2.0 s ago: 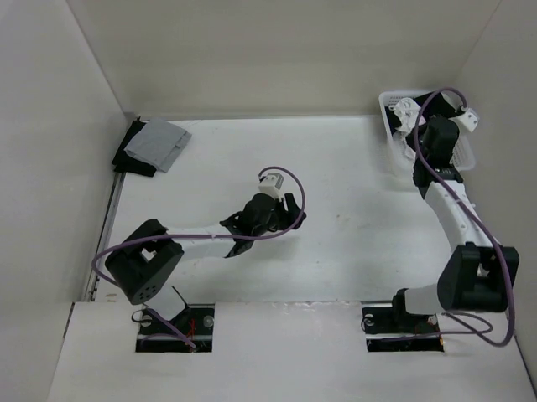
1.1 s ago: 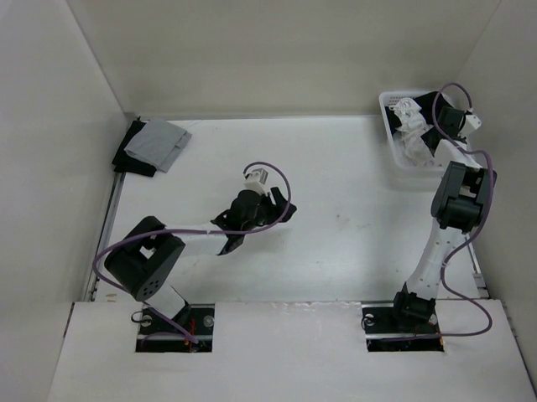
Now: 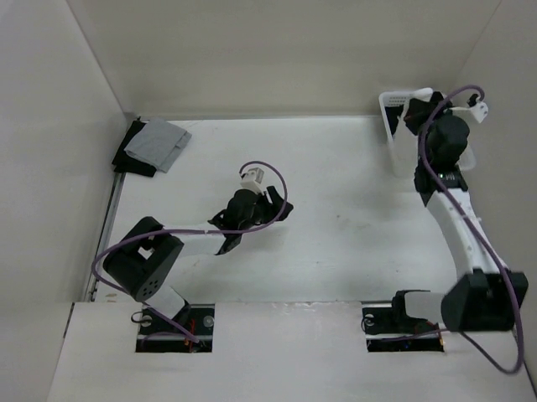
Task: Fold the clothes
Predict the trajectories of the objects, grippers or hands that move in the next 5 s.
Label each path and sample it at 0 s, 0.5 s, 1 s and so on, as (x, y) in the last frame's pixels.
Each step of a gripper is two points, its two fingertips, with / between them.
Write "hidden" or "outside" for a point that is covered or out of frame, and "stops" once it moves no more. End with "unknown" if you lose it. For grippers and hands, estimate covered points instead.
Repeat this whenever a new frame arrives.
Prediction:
white tank top: (409, 132) (312, 192) (277, 268) (294, 257) (295, 253) (289, 200) (283, 147) (291, 165) (298, 192) stops
robot's left gripper: (279, 206)/(291, 205) (237, 179)/(249, 174) (214, 209)/(224, 203) (236, 250)/(248, 248) (240, 251)/(254, 248) (255, 248)/(257, 247) (242, 140)/(243, 139) (218, 165)/(220, 164) (222, 226)/(226, 223) (294, 223)/(302, 225) (295, 227)/(302, 229)
robot's right gripper: (415, 99)/(415, 99) (348, 138)/(348, 138) (307, 240)/(307, 240) (328, 209)/(328, 209) (331, 207)/(331, 207) (330, 208)/(330, 208) (322, 131)/(322, 131) (322, 185)/(322, 185) (329, 234)/(333, 236) (343, 229)/(343, 229) (345, 228)/(345, 228)

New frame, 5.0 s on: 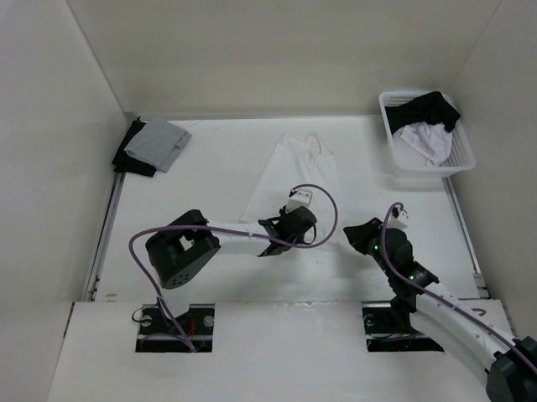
white tank top: (298, 192) (298, 191) (299, 190) (262, 192) (249, 197) (246, 198) (267, 207) (294, 219) (277, 219) stops
robot's left gripper: (294, 229)/(300, 230) (295, 230)/(298, 231) (294, 204)/(296, 204) (210, 177)/(211, 176) (188, 188)/(189, 186) (199, 186)/(200, 184) (215, 190)/(216, 189) (226, 204)/(227, 203) (203, 220)/(204, 218) stops
robot's right gripper: (345, 228)/(346, 228) (345, 226)/(347, 227) (341, 228)/(347, 232) (324, 224)/(334, 229) (286, 206)/(295, 211) (282, 194)/(282, 194) (326, 172)/(326, 172) (336, 173)/(336, 173) (313, 164)/(314, 164) (307, 243)/(313, 244) (305, 248)/(309, 250)

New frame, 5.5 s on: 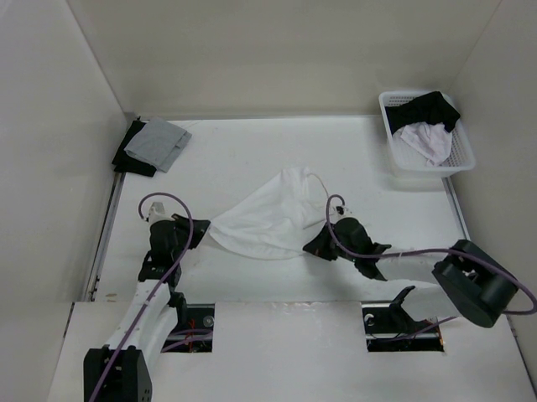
white tank top: (273, 219) (269, 197) (261, 209) (261, 206) (264, 194) (267, 184) (266, 192) (266, 191) (270, 170) stops
robot's left gripper: (206, 221)/(207, 220) (184, 156)/(184, 156) (159, 149)/(159, 149) (199, 146)/(199, 144) (187, 108)/(187, 106) (206, 222)/(206, 221) (209, 221)/(210, 220) (206, 179)/(206, 177) (217, 128)/(218, 124) (206, 180)/(209, 173) (219, 190)/(222, 184)
robot's right gripper: (303, 247)/(303, 247) (341, 171)/(341, 171) (364, 157)/(364, 157) (323, 136)/(323, 136) (337, 101)/(337, 101) (324, 226)/(324, 226) (318, 253)/(318, 253) (322, 187)/(322, 187) (323, 130)/(325, 132) (325, 170)/(325, 170) (319, 191)/(323, 194)

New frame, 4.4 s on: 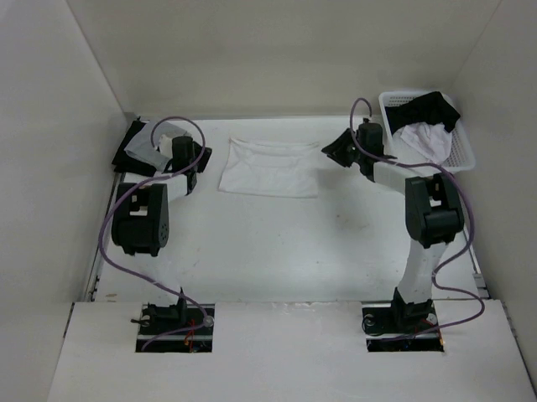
white tank top: (270, 169) (270, 169) (270, 169) (270, 169) (269, 185) (268, 207) (266, 228) (268, 222) (271, 211) (270, 214) (270, 216)
robot's left gripper: (207, 156)/(211, 149) (216, 194)/(220, 187) (220, 189)/(221, 186) (219, 188)/(220, 187) (220, 190)/(220, 189) (198, 176)/(199, 175) (209, 191)/(210, 189) (215, 172)/(216, 170) (216, 208)/(217, 207) (213, 222)/(216, 219) (228, 205)/(232, 202)
robot's right gripper: (323, 150)/(327, 154) (320, 190)/(322, 191) (318, 194)/(324, 198) (314, 194)/(318, 196) (317, 191)/(317, 191) (335, 190)/(335, 190) (322, 195)/(322, 195) (320, 174)/(320, 174) (325, 207)/(325, 207) (320, 233)/(322, 234) (315, 216)/(315, 216)

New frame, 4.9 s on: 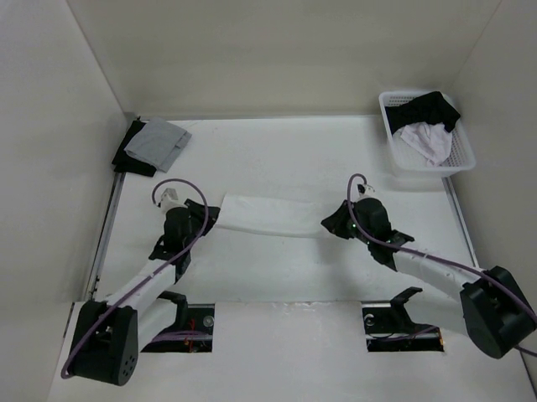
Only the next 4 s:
white tank top: (270, 216) (270, 216) (270, 216) (270, 216) (281, 217) (284, 218) (268, 218) stops
robot's left gripper: (214, 212)/(218, 208) (232, 206)/(235, 203) (224, 201)/(228, 197) (232, 201)/(236, 197) (237, 204)/(242, 201) (243, 206)/(247, 203) (223, 201)/(227, 197) (232, 207)/(236, 203) (219, 211)/(227, 206)
robot's right gripper: (322, 222)/(323, 222) (317, 216)/(317, 216) (319, 210)/(324, 213) (318, 221)/(322, 224) (328, 224)/(328, 224) (318, 196)/(318, 196) (253, 204)/(254, 204) (265, 211)/(265, 211) (320, 213)/(324, 214)

